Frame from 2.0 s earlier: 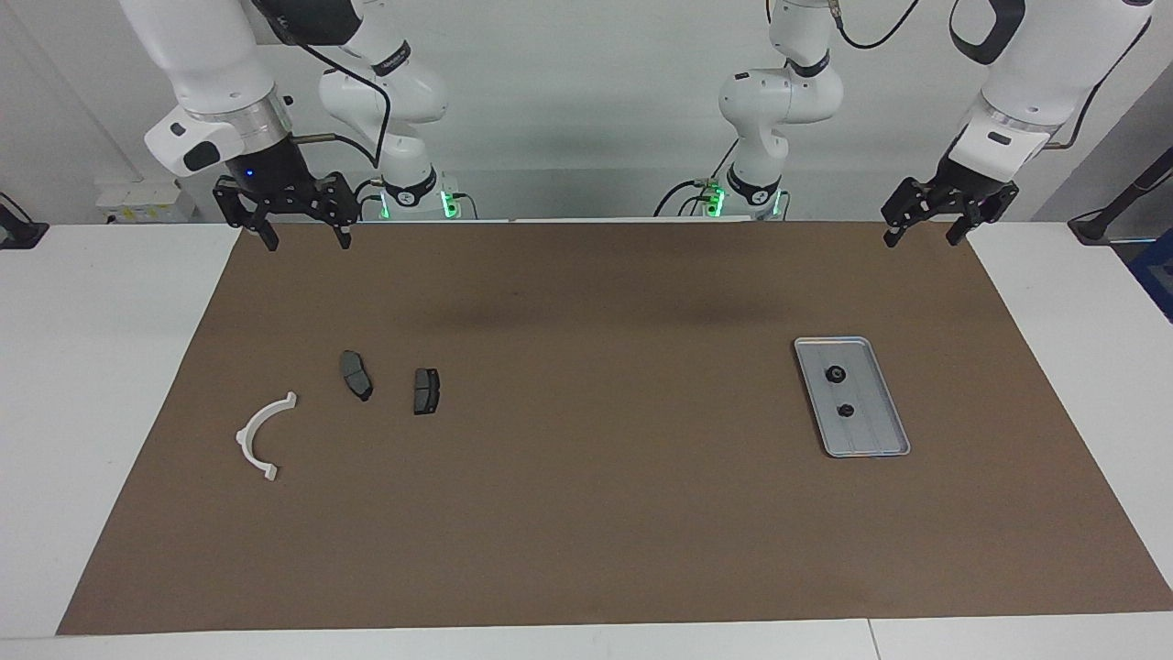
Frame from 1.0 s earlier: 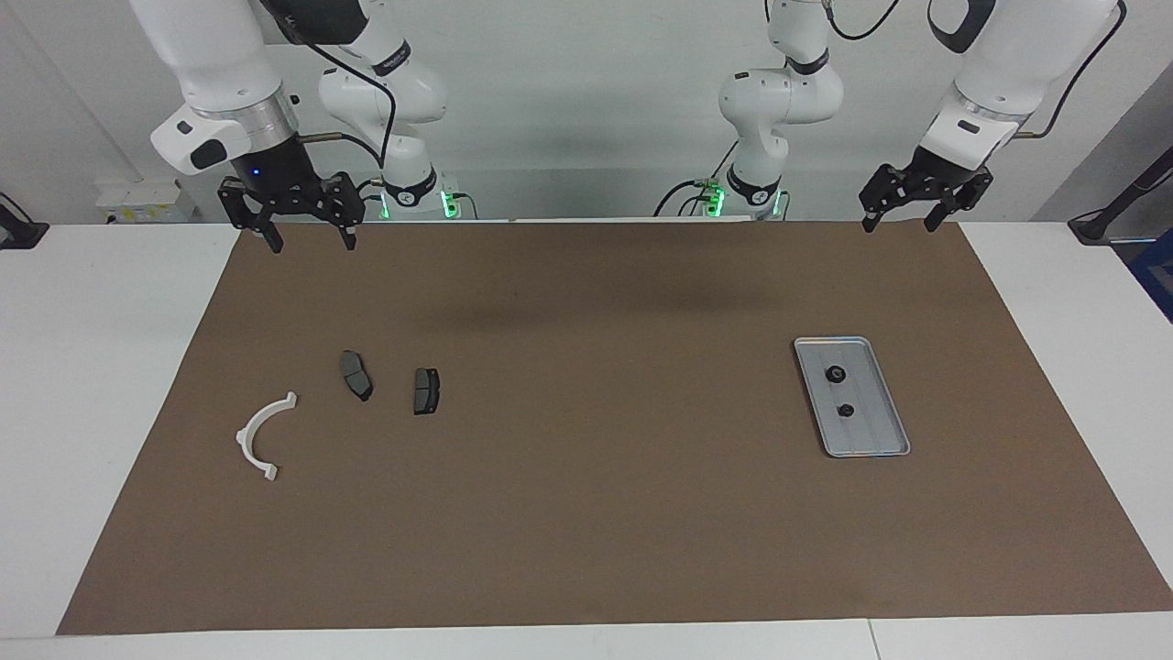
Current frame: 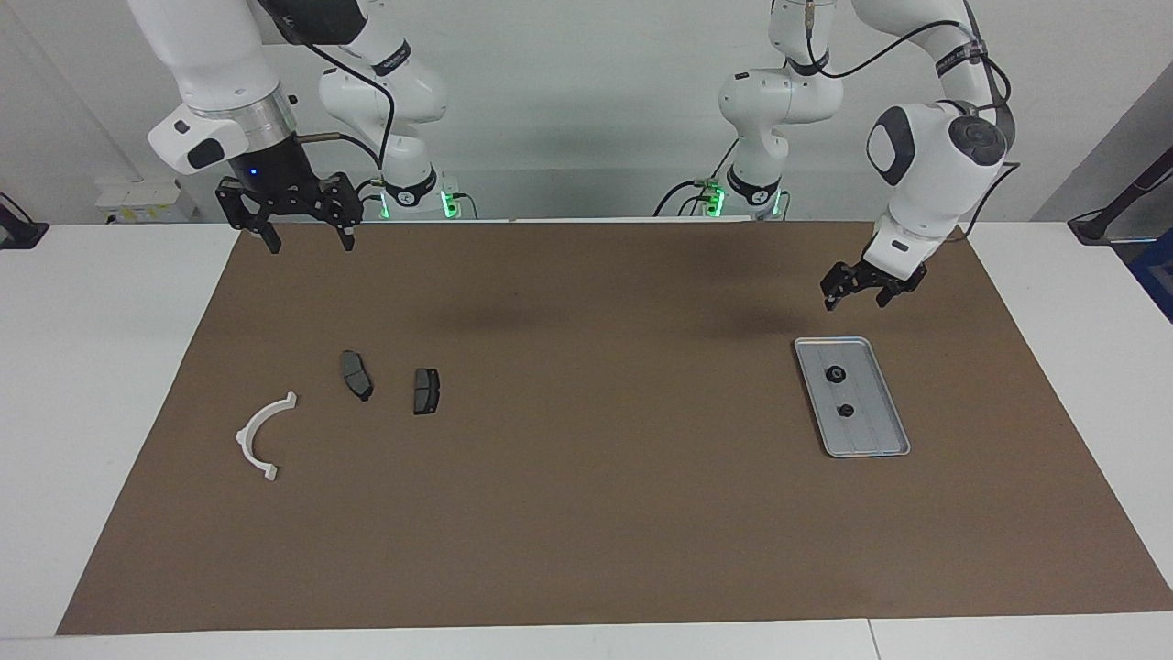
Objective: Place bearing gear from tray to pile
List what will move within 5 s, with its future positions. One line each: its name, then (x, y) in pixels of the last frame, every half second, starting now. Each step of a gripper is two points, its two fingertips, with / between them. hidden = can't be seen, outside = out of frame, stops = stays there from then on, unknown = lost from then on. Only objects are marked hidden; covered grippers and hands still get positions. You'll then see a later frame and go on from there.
larger black bearing gear: (836, 374) (836, 374) (836, 374) (836, 374) (836, 374) (836, 374) (837, 374) (846, 374) (774, 368) (676, 360) (644, 363)
robot's left gripper: (835, 294)/(884, 290) (825, 336)/(871, 332) (820, 346)/(866, 342) (816, 367)/(860, 363) (818, 369)/(863, 365) (818, 372)/(863, 368) (827, 375)/(853, 373) (836, 378)/(854, 377) (801, 374)/(819, 372) (670, 356)/(687, 352) (633, 376)/(649, 371)
robot's right gripper: (278, 248)/(346, 246) (277, 248)/(345, 246) (279, 248)/(346, 246) (279, 248)/(347, 246) (279, 248)/(347, 246) (282, 252)/(349, 250) (311, 292)/(375, 290) (336, 326)/(396, 326) (367, 365)/(424, 365) stops

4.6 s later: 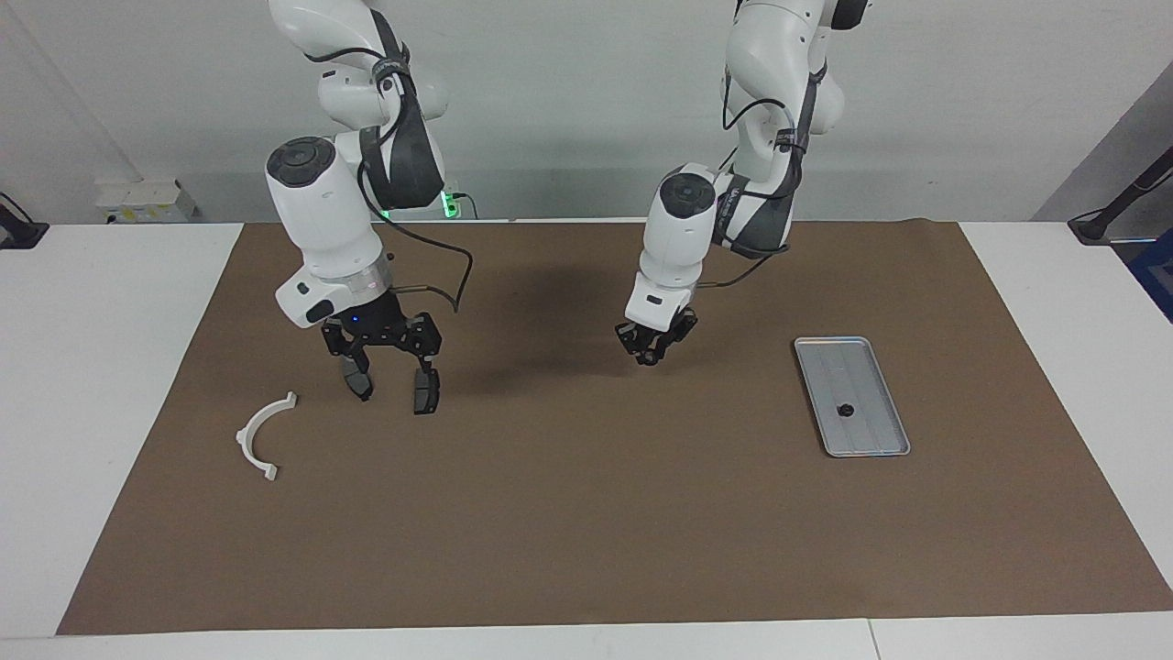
robot's left gripper: (650, 358)/(667, 354) (631, 379)/(647, 373) (625, 381)/(647, 374) (645, 391)/(687, 378) (824, 368)/(871, 359) (869, 372)/(915, 366) (847, 389)/(892, 383) (833, 395)/(876, 391) (829, 401)/(871, 398) (831, 407)/(870, 404) (841, 409)/(855, 408)
robot's right gripper: (367, 369)/(424, 369) (362, 370)/(419, 371) (359, 371)/(416, 372) (362, 370)/(419, 372) (385, 368)/(440, 373) (457, 347)/(509, 357) (527, 325)/(577, 337) (567, 326)/(615, 339) (613, 346)/(659, 363) (617, 359)/(661, 379) (619, 360)/(660, 381)

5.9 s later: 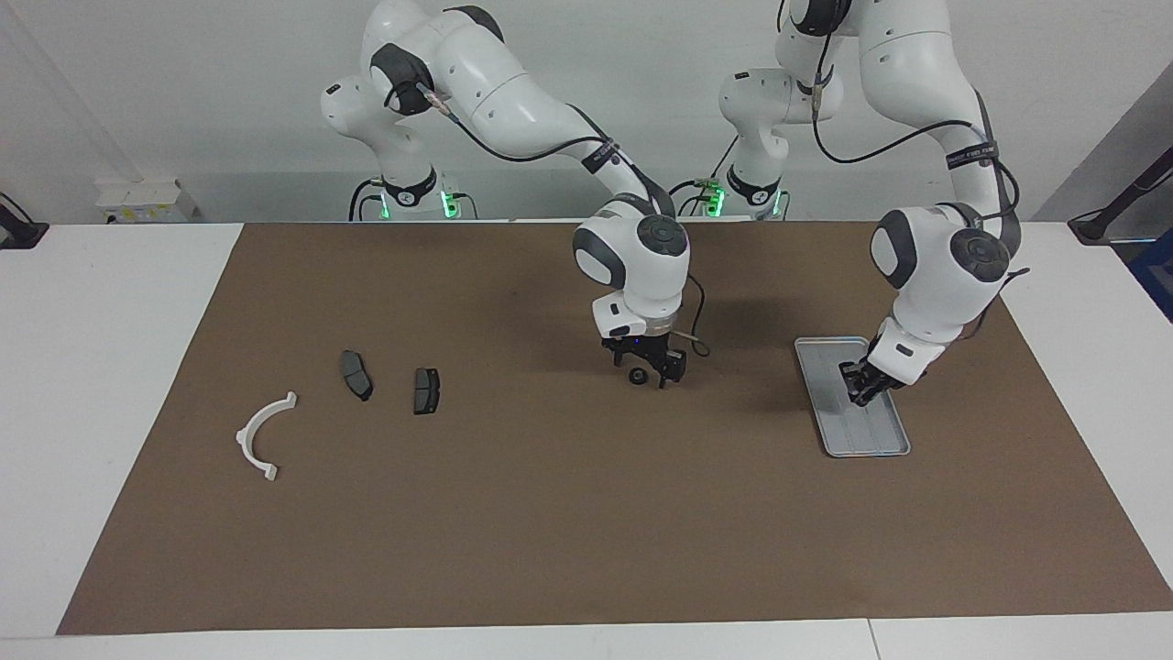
larger black bearing gear: (638, 376) (641, 377) (640, 378) (610, 386) (560, 396) (443, 406) (346, 449) (349, 462) (355, 471) stops
smaller black bearing gear: (860, 400) (819, 383) (813, 379) (815, 379) (817, 380) (797, 381) (640, 338) (634, 347) (634, 359) stops
robot's left gripper: (858, 389)/(871, 388) (800, 378)/(812, 377) (807, 379)/(820, 377) (808, 379)/(821, 377) (811, 379)/(823, 377) (778, 380)/(790, 378) (641, 342)/(653, 341) (629, 347)/(641, 345) (629, 360)/(640, 358) (629, 363)/(641, 361) (627, 367)/(673, 360)
robot's right gripper: (620, 368)/(658, 387) (631, 375)/(651, 385) (633, 376)/(649, 383) (600, 390)/(616, 398) (507, 391)/(528, 396) (389, 416)/(412, 416) (335, 448)/(358, 446) (342, 468)/(364, 465) (345, 472)/(367, 470) (341, 472)/(363, 470) (328, 471)/(378, 466)

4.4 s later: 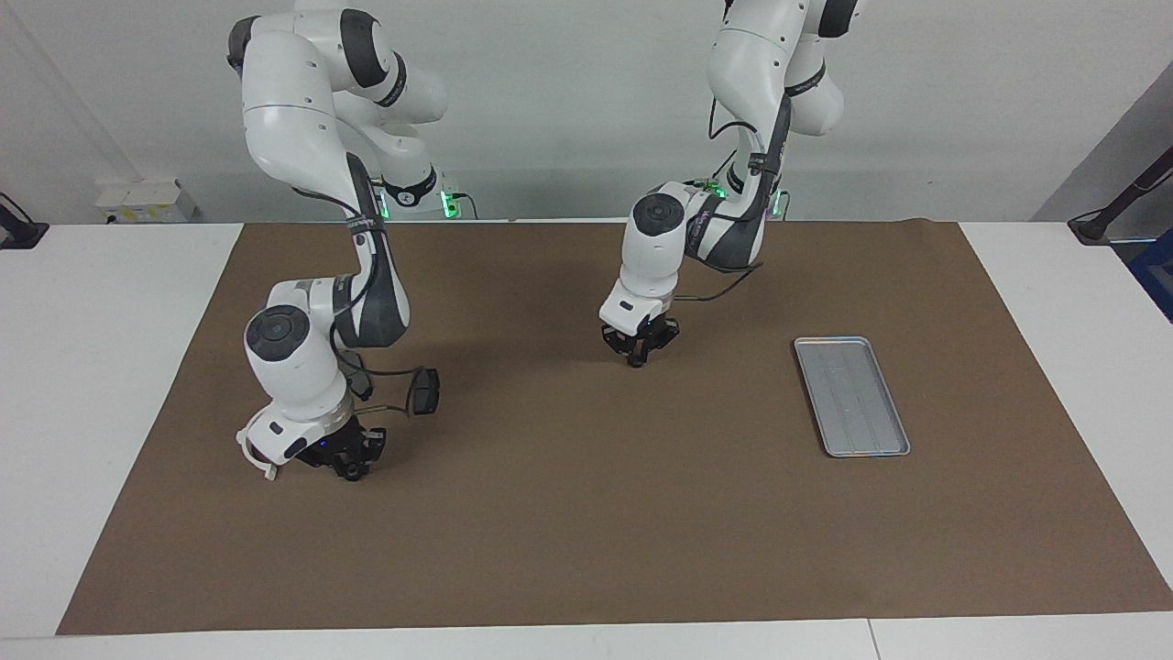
robot's left gripper: (629, 363)/(641, 361) (621, 365)/(664, 359) (808, 369)/(861, 363) (849, 365)/(902, 360) (784, 365)/(835, 358) (902, 359)/(956, 354) (930, 318)/(988, 313) (946, 249)/(1002, 241) (913, 225)/(970, 218) (893, 224)/(952, 219) (894, 223)/(953, 218)
robot's right gripper: (341, 472)/(362, 469) (330, 472)/(375, 467) (349, 441)/(407, 436) (484, 362)/(536, 377) (548, 331)/(596, 351) (585, 316)/(631, 337) (617, 334)/(658, 357) (612, 345)/(650, 368) (613, 348)/(650, 371) (616, 352)/(647, 371) (624, 360)/(640, 369)

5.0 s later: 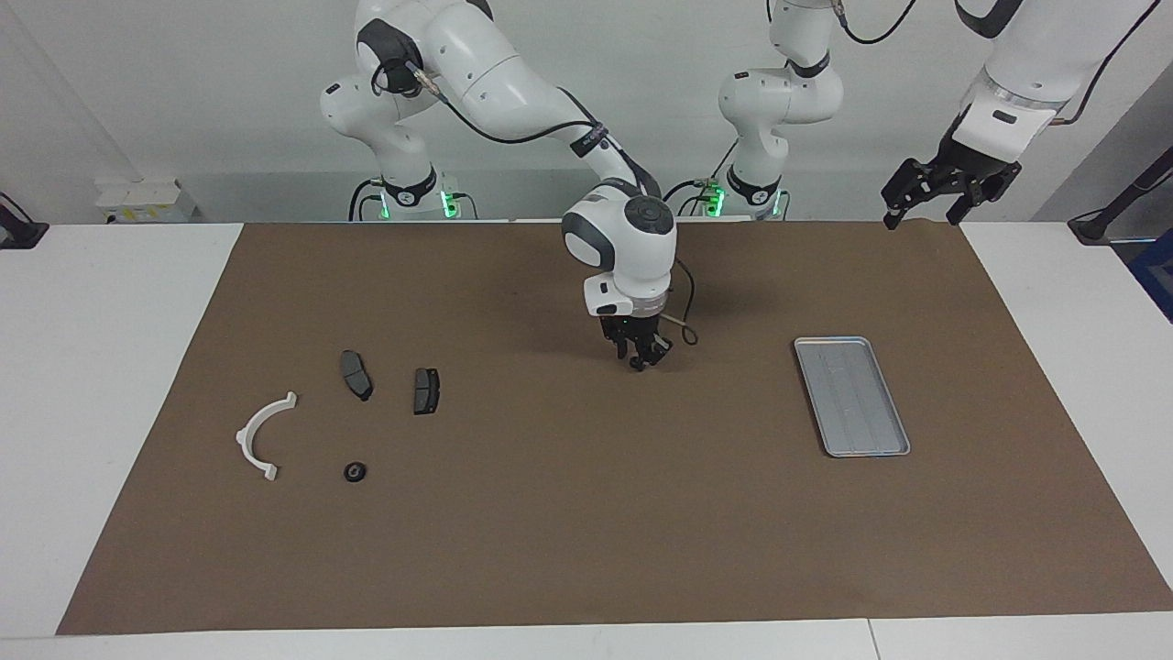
smaller black bearing gear: (636, 363) (632, 360) (575, 365) (474, 385) (406, 418) (402, 447) (403, 462) stops
robot's left gripper: (894, 223)/(953, 218) (874, 234)/(935, 231) (860, 239)/(921, 237) stops
robot's right gripper: (624, 359)/(640, 369) (625, 361)/(636, 367) (585, 364)/(597, 370) (463, 382)/(478, 385) (381, 423)/(397, 424) (393, 450)/(408, 450) (395, 466)/(410, 467) (376, 464)/(419, 465) (360, 453)/(416, 454) (339, 438)/(397, 441) (317, 348)/(381, 348)

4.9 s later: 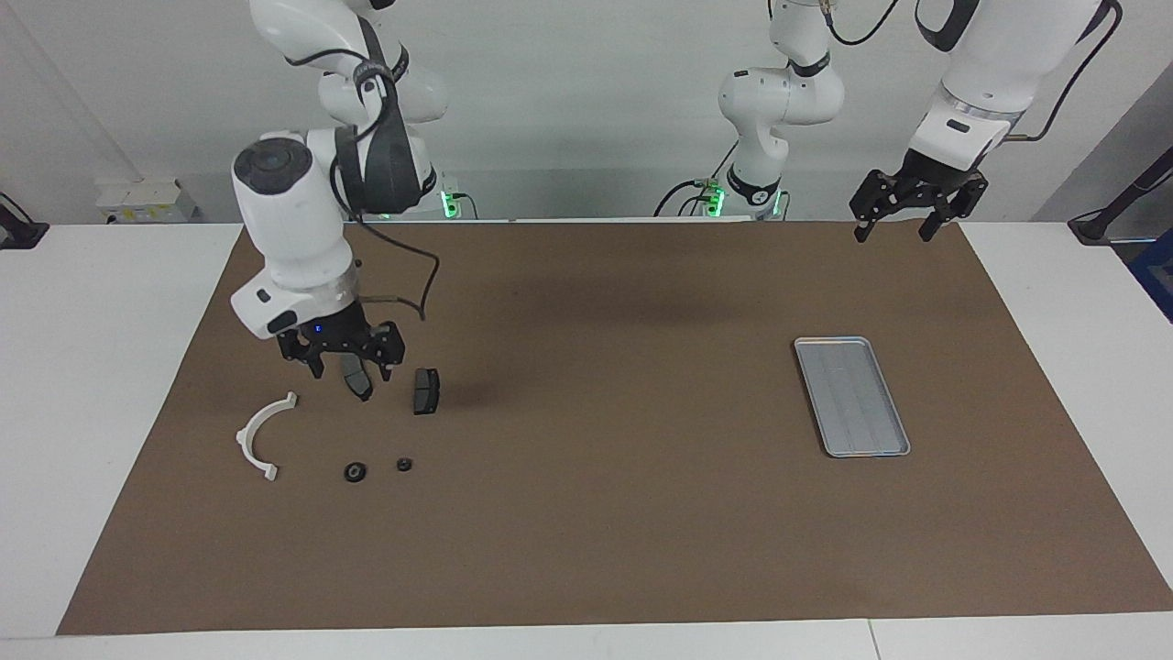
robot's right gripper: (321, 373)/(383, 375) (300, 232)/(368, 230) (305, 209)/(371, 203) (312, 217)/(379, 209) (307, 221)/(374, 214) (304, 223)/(372, 216) (300, 224)/(368, 217) (300, 224)/(368, 217) (300, 224)/(368, 217) (299, 224)/(366, 217) (268, 224)/(335, 221)

